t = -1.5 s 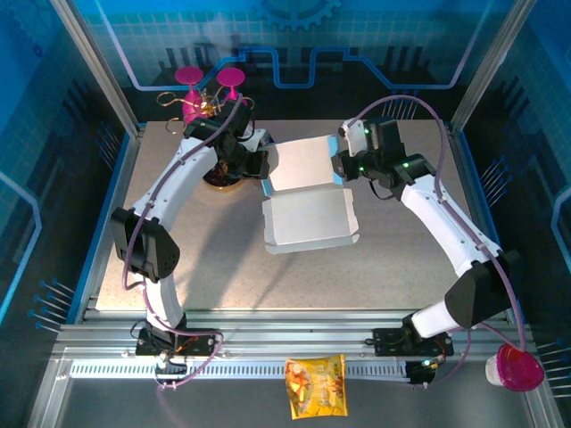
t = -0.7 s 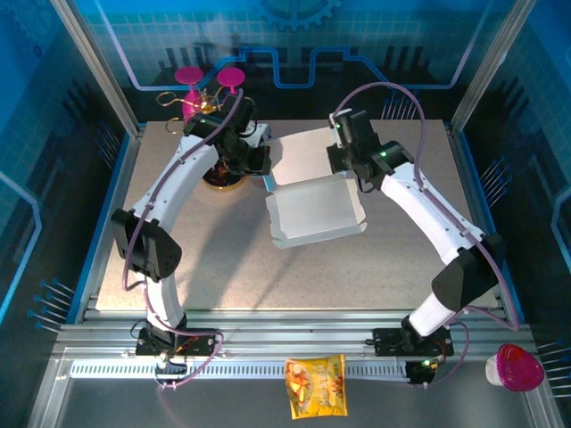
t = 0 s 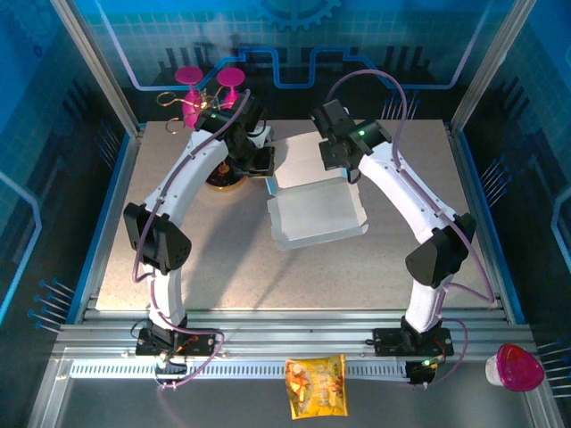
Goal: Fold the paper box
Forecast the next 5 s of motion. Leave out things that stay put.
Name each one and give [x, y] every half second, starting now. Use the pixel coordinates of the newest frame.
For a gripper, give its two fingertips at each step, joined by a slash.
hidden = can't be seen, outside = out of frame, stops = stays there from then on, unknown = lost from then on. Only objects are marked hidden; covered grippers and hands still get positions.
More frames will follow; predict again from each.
blue and white paper box: [314, 190] [315, 190] [315, 191] [319, 193] [315, 191] [308, 192] [305, 192] [302, 192] [298, 193] stops
robot's left gripper: [269, 176]/[270, 176] [268, 176]/[270, 176] [268, 176]/[269, 176] [271, 175]/[272, 175] [268, 174]/[269, 174] [264, 172]/[265, 172] [262, 171]/[263, 171] [260, 174]/[262, 174] [256, 172]/[257, 172] [256, 173]/[260, 173] [256, 176]/[266, 176]
robot's right gripper: [342, 153]/[343, 153] [341, 154]/[345, 154] [341, 156]/[344, 155] [348, 155]/[349, 155] [346, 155]/[347, 155] [342, 157]/[343, 157] [341, 158]/[341, 158] [338, 160]/[338, 160] [335, 161]/[336, 161] stops

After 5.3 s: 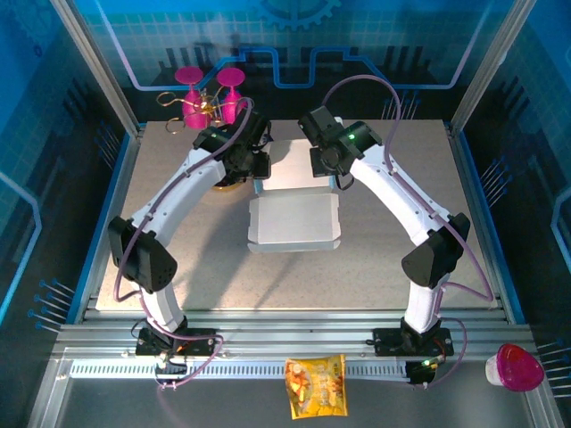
blue and white paper box: [294, 196] [294, 195] [294, 196] [307, 198] [328, 192] [333, 190] [333, 188] [330, 190] [318, 207] [310, 221] [304, 218]
robot's left gripper: [250, 172]/[263, 171] [245, 167]/[257, 167] [255, 168]/[255, 168] [247, 166]/[265, 165] [253, 219]/[267, 208] [281, 232]/[294, 217] [287, 233]/[297, 221] [292, 217]/[293, 216] [281, 210]/[281, 210] [267, 200]/[267, 200] [276, 186]/[276, 187]
robot's right gripper: [331, 164]/[332, 164] [332, 164]/[332, 164] [331, 165]/[331, 165] [343, 173]/[343, 173] [383, 185]/[383, 185] [381, 192]/[382, 192] [378, 192]/[378, 193] [376, 196]/[376, 196] [357, 192]/[374, 207] [337, 179]/[348, 181] [333, 168]/[340, 173]

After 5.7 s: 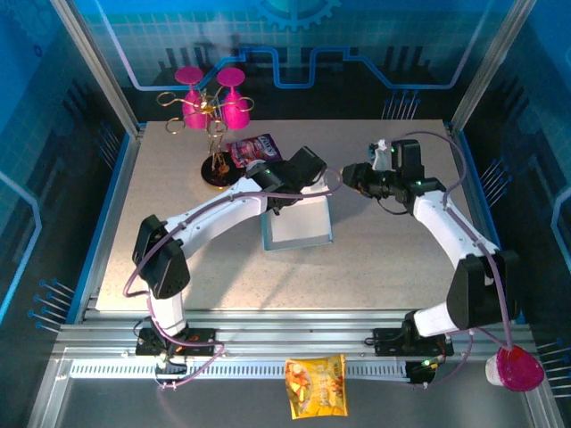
blue and white paper box: [296, 214] [297, 216] [298, 217] [299, 218] [299, 216] [293, 215] [288, 217] [285, 221] [282, 224] stops
robot's left gripper: [284, 178]/[284, 178] [288, 182]/[288, 183] [287, 183]/[287, 184] [287, 184]/[287, 184] [286, 185]/[286, 185] [225, 143]/[255, 149] [209, 204]/[222, 190] [221, 207]/[228, 191] [231, 201]/[235, 187] [237, 209]/[240, 194] [228, 201]/[232, 186]
robot's right gripper: [339, 177]/[346, 182] [328, 204]/[339, 195] [325, 194]/[333, 186] [326, 185]/[334, 176] [321, 185]/[322, 183] [320, 184]/[321, 184] [318, 188]/[319, 187] [316, 193]/[316, 193] [311, 197]/[312, 197] stops

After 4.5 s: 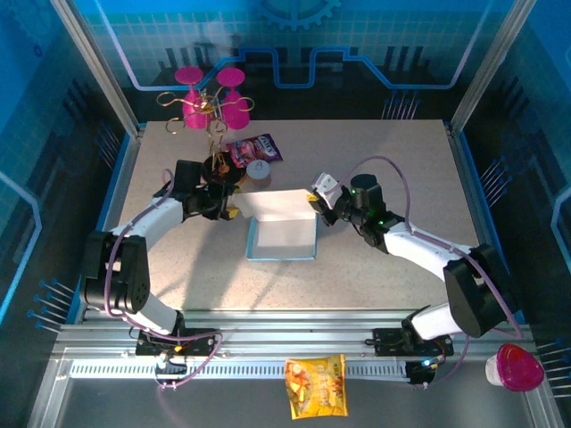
blue and white paper box: [279, 224] [278, 223] [278, 223] [279, 221] [282, 218] [285, 217] [289, 217] [286, 218] stops
robot's left gripper: [237, 209]/[240, 195] [228, 201]/[232, 186] [240, 202]/[244, 188] [245, 204]/[247, 193] [248, 201]/[249, 194] [250, 202]/[250, 201] [251, 197]/[251, 196] [250, 194]/[250, 193] stops
robot's right gripper: [309, 196]/[309, 196] [309, 196]/[309, 196] [309, 196]/[309, 196] [308, 194]/[309, 194] [309, 192]/[309, 191] [309, 190]/[309, 190] [320, 191]/[336, 179] [332, 165]/[346, 173] [318, 186]/[329, 198] [310, 190]/[319, 200] [311, 197]/[318, 207]

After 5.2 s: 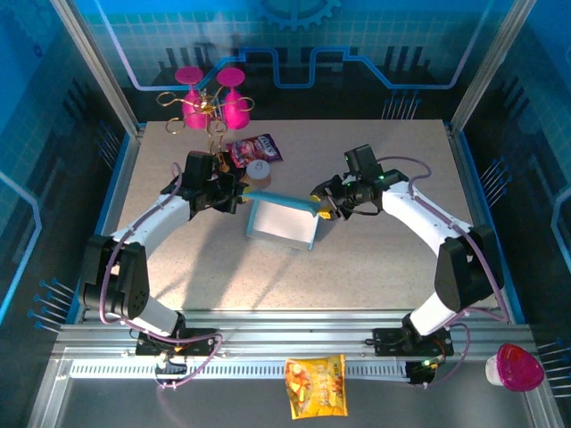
blue and white paper box: [282, 220] [281, 220] [281, 222] [284, 229] [288, 236] [291, 237] [294, 237] [296, 239] [296, 241] [296, 241] [292, 233]
robot's left gripper: [250, 192]/[250, 192] [250, 192]/[250, 192] [249, 196]/[249, 195] [251, 213]/[254, 207] [251, 229]/[255, 223] [252, 239]/[257, 234] [254, 245]/[258, 240] [249, 239]/[257, 230] [259, 246]/[266, 239] [261, 248]/[264, 245] [263, 246]/[263, 246]
robot's right gripper: [311, 200]/[318, 211] [310, 201]/[315, 209] [309, 207]/[313, 213] [315, 214]/[320, 217] [317, 221]/[321, 223] [320, 227]/[324, 228] [322, 227]/[328, 228] [326, 231]/[331, 232] [327, 238]/[333, 238] [324, 239]/[335, 240] [330, 234]/[344, 241]

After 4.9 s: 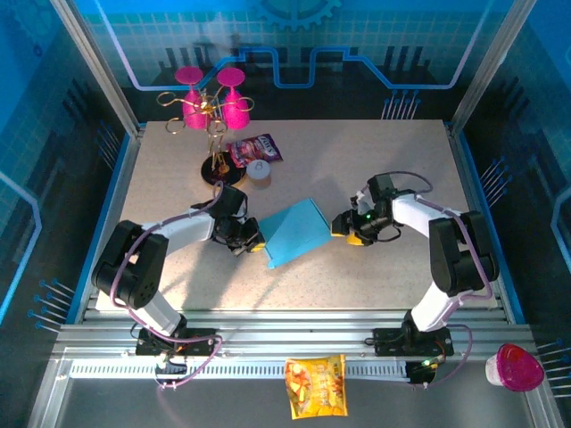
robot's left gripper: [263, 246]/[263, 246] [261, 246]/[261, 246] [257, 247]/[257, 247] [256, 247]/[256, 247] [256, 247]/[256, 247] [250, 247]/[257, 242] [237, 227]/[247, 210] [254, 235]/[261, 214] [264, 247]/[267, 225] [275, 248]/[275, 227] [278, 237]/[278, 224]
robot's right gripper: [332, 234]/[346, 240] [328, 222]/[341, 230] [322, 214]/[334, 221] [322, 210]/[332, 220] [304, 214]/[314, 221] [300, 223]/[305, 227] [307, 223]/[312, 231] [320, 229]/[323, 240] [321, 228]/[322, 239] [321, 225]/[321, 235] [321, 224]/[322, 234]

